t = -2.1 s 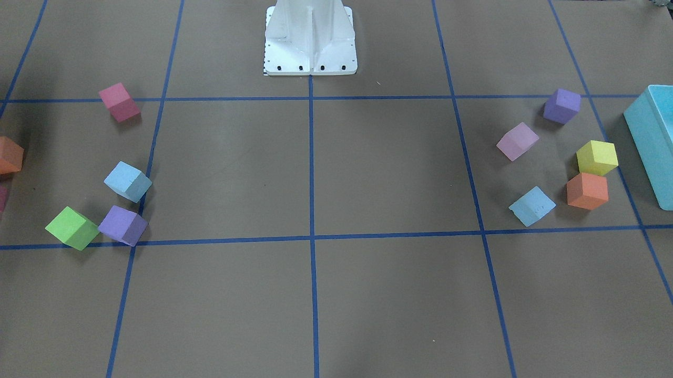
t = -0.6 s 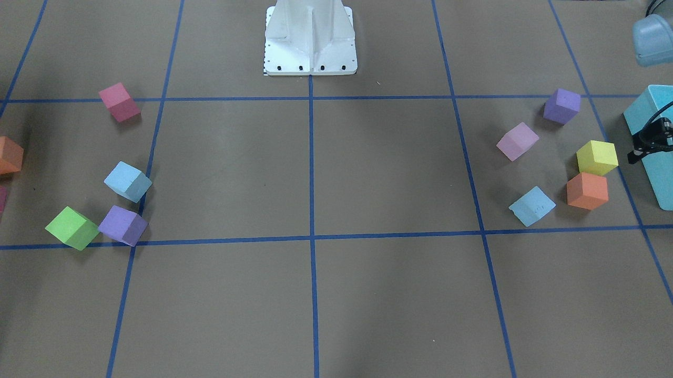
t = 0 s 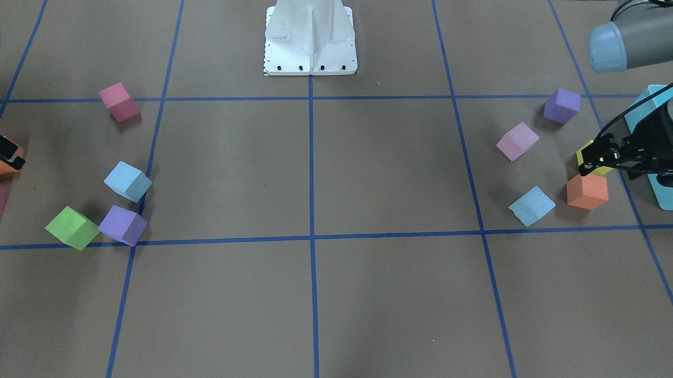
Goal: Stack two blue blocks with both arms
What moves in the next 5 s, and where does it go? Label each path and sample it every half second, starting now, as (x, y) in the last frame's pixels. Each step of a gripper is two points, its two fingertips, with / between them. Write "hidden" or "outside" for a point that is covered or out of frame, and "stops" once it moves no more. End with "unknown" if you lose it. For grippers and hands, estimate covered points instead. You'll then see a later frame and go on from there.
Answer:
robot's left gripper: (629, 176)/(583, 172) (611, 184)/(567, 182) (606, 201)/(564, 199) stops
robot's right gripper: (17, 166)/outside (93, 166)/(60, 155) (133, 163)/(101, 152) (139, 164)/(104, 157) (139, 170)/(102, 163) (137, 177)/(100, 168) (137, 183)/(100, 174) (140, 186)/(103, 177) (139, 190)/(102, 180) (136, 198)/(100, 189) (136, 197)/(101, 187)

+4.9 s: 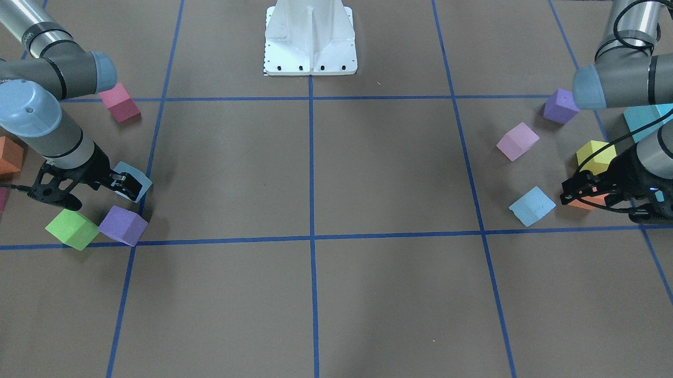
light blue block: (127, 182) (127, 182) (127, 182) (129, 181) (133, 180) (158, 173) (190, 164) (224, 154) (259, 143) (293, 133) (295, 132)
robot's left gripper: (605, 203)/(563, 201) (605, 203)/(563, 201) (605, 203)/(563, 201) (604, 203)/(563, 201) (604, 203)/(563, 201) (611, 210)/(571, 211) (595, 214)/(560, 221) (590, 205)/(561, 221) (565, 201)/(539, 218) (558, 196)/(533, 213) (550, 197)/(526, 215)
robot's right gripper: (135, 197)/(100, 188) (141, 194)/(107, 185) (143, 190)/(111, 182) (145, 189)/(118, 183) (146, 186)/(125, 182) (158, 176)/(137, 172) (207, 166)/(183, 165) (257, 148)/(233, 148) (282, 138)/(258, 138) (306, 134)/(283, 134) (306, 134)/(284, 135)

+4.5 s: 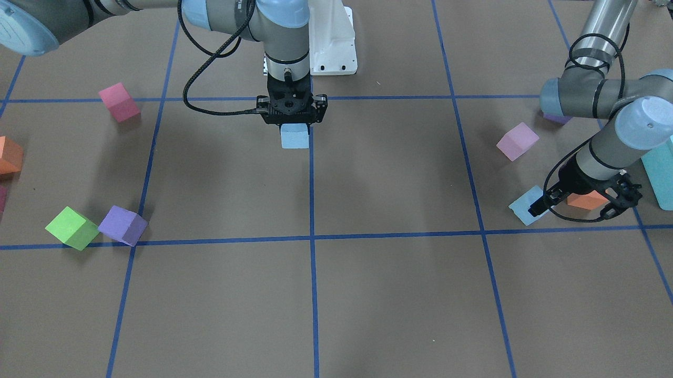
light blue block: (294, 132) (295, 132) (297, 131) (300, 138) (303, 145) (306, 149) (308, 153) stops
light blue block: (532, 206) (532, 206) (532, 206) (529, 206) (526, 206) (521, 203) (516, 200) (510, 195) (504, 190) (473, 189) (426, 195)
robot's left gripper: (557, 196)/(533, 213) (550, 197)/(525, 215) (542, 199)/(519, 214) (536, 203)/(521, 213) (531, 204)/(517, 213) (527, 203)/(512, 212) (523, 198)/(508, 207) (523, 198)/(508, 206) (519, 193)/(503, 201) (474, 184)/(455, 190) (436, 197)/(413, 199)
robot's right gripper: (306, 134)/(283, 134) (306, 134)/(284, 135) (307, 133)/(285, 133) (310, 139)/(289, 140) (313, 148)/(292, 149) (316, 154)/(296, 155) (321, 155)/(300, 155) (323, 154)/(301, 155) (329, 152)/(294, 153) (310, 157)/(271, 156) (249, 178)/(207, 176)

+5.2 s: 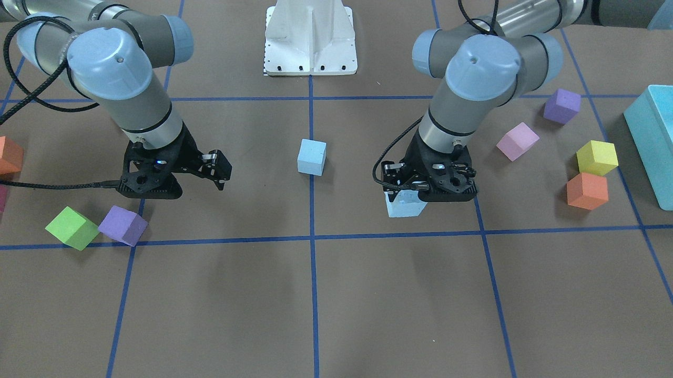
light blue block: (406, 198) (360, 181) (343, 167) (330, 155) (320, 146) (316, 146) stops
robot's left gripper: (417, 199)/(394, 199) (374, 186)/(350, 183) (346, 166)/(323, 165) (336, 154)/(314, 154) (331, 149)/(309, 149) (326, 150)/(305, 149) (326, 148)/(303, 147) (329, 145)/(298, 143) (333, 145)/(295, 143) (353, 157)/(311, 153) (463, 187)/(417, 181)
robot's right gripper: (223, 186)/(179, 185) (193, 194)/(147, 193) (187, 194)/(141, 193) (187, 193)/(141, 192) (186, 192)/(140, 192) (186, 192)/(140, 192) (187, 192)/(141, 192) (188, 191)/(143, 191) (189, 191)/(144, 191) (192, 190)/(147, 190) (170, 199)/(122, 203)

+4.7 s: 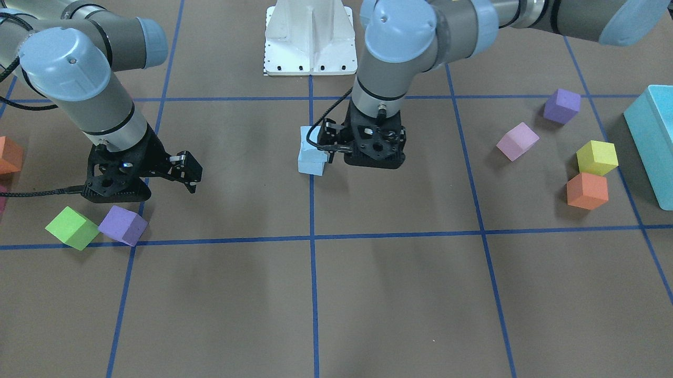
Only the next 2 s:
robot's left gripper: (376, 165)/(333, 161) (512, 193)/(464, 186) (671, 195)/(615, 185) outside outside
robot's right gripper: (192, 190)/(146, 192) (156, 204)/(106, 208) (63, 215)/(8, 216) outside outside

